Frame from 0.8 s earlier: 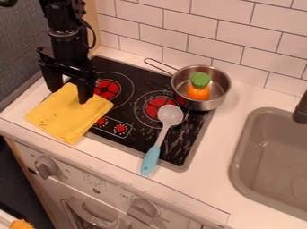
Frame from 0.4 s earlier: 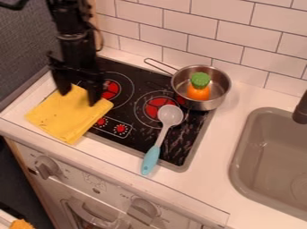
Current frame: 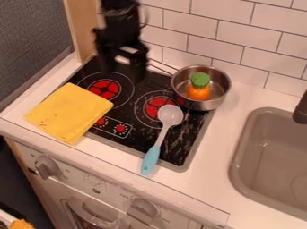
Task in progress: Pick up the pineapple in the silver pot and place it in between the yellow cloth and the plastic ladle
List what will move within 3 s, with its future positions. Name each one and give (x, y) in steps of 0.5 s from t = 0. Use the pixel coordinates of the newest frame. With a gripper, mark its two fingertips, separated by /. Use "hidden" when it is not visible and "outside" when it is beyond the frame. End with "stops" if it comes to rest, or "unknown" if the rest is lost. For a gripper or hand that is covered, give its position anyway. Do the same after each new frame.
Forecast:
orange toy pineapple with green top: (199, 87) (199, 87) (199, 87) (199, 87) (185, 79) (143, 87) (138, 103)
black robot gripper: (109, 70)/(137, 81) (148, 70)/(174, 84) (187, 70)/(210, 87) (187, 78)/(207, 92) (175, 72)/(191, 83) (132, 80)/(149, 91) (127, 96)/(143, 108)

